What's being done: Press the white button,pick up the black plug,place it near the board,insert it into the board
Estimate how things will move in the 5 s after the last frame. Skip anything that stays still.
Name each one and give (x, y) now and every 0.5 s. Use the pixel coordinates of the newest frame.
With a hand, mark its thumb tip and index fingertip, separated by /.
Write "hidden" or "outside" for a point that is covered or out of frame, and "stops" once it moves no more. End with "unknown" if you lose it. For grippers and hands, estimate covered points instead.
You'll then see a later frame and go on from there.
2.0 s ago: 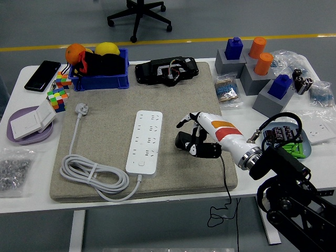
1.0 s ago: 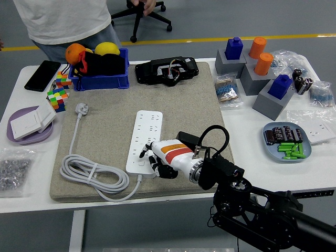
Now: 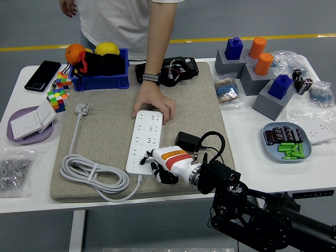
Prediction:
black power adapter plug: (188, 142) (188, 142) (188, 142) (188, 142) (188, 142) (188, 142) (188, 142) (188, 144) (187, 145) (186, 143) (175, 132)
five-fingered robot hand: (152, 163)/(141, 164) (136, 146)/(123, 145) (146, 138)/(135, 137) (168, 146)/(170, 107) (183, 141)/(180, 117) (178, 149)/(183, 133) (182, 149)/(187, 134) (185, 151)/(189, 136) (184, 152)/(188, 137) (183, 151)/(186, 135) (173, 141)/(176, 123)
human hand on the left: (76, 6)/(71, 17) (80, 15)/(76, 25) (71, 20)/(68, 30) (72, 19)/(68, 29) (68, 22)/(65, 28) (65, 21)/(64, 25) (63, 24)/(63, 29) (66, 25)/(65, 30) stops

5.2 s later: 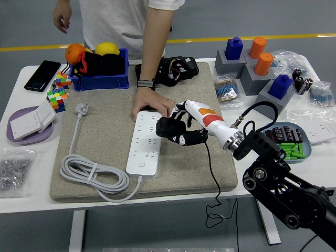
black power adapter plug: (171, 128) (156, 137) (154, 144) (158, 145) (160, 145) (160, 148) (159, 147) (159, 144) (154, 143) (150, 146) (153, 146)
five-fingered robot hand: (169, 138)/(172, 119) (155, 147)/(154, 127) (153, 153)/(151, 135) (156, 153)/(155, 135) (158, 153)/(158, 135) (158, 157)/(158, 138) (157, 156)/(157, 137) (157, 153)/(157, 134) (152, 152)/(152, 133) (149, 156)/(149, 137) (151, 156)/(152, 137)
human hand on the left: (67, 28)/(66, 33) (57, 43)/(56, 47) (47, 60)/(34, 66) (45, 62)/(20, 69) (43, 63)/(20, 72) (37, 66)/(16, 79) stops

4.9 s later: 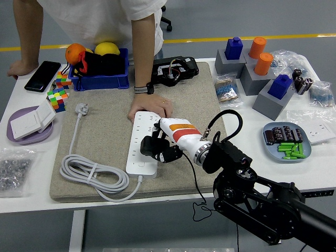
black power adapter plug: (154, 146) (152, 147) (155, 148) (155, 150) (154, 150) (154, 150) (153, 149) (152, 148) (152, 151) (149, 152) (150, 154)
five-fingered robot hand: (153, 156)/(154, 137) (150, 156)/(150, 137) (153, 157)/(153, 138) (153, 159)/(153, 140) (153, 159)/(152, 140) (153, 158)/(151, 140) (152, 157)/(149, 139) (152, 156)/(147, 138) (151, 160)/(147, 141) (148, 162)/(146, 142) (142, 167)/(142, 144)

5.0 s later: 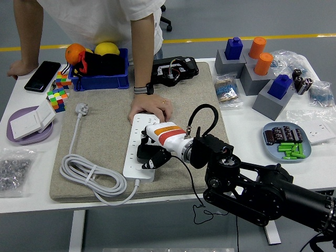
five-fingered robot hand: (142, 167)/(142, 144) (125, 165)/(120, 132) (167, 119)/(173, 82) (246, 84)/(249, 56) (309, 68)/(309, 43) (331, 60)/(331, 33) (333, 52)/(332, 26) (331, 49)/(333, 28) (329, 50)/(335, 32) (328, 53)/(334, 37) (322, 59)/(331, 43)
human hand on the left: (37, 66)/(16, 79) (37, 66)/(16, 79) (37, 66)/(16, 79) (19, 55)/(10, 64) outside outside outside outside outside outside outside
human hand on the right: (131, 124)/(162, 123) (130, 123)/(161, 122) (130, 123)/(161, 123) (119, 68)/(137, 66) outside outside outside outside outside outside outside

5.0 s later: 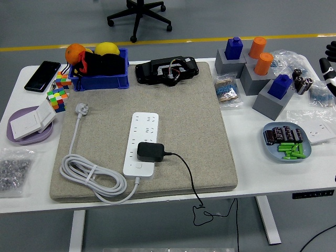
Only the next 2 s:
five-fingered robot hand: (322, 59)/(331, 43) (323, 62)/(331, 47) (322, 64)/(330, 49) (317, 60)/(325, 47) (317, 58)/(324, 45)

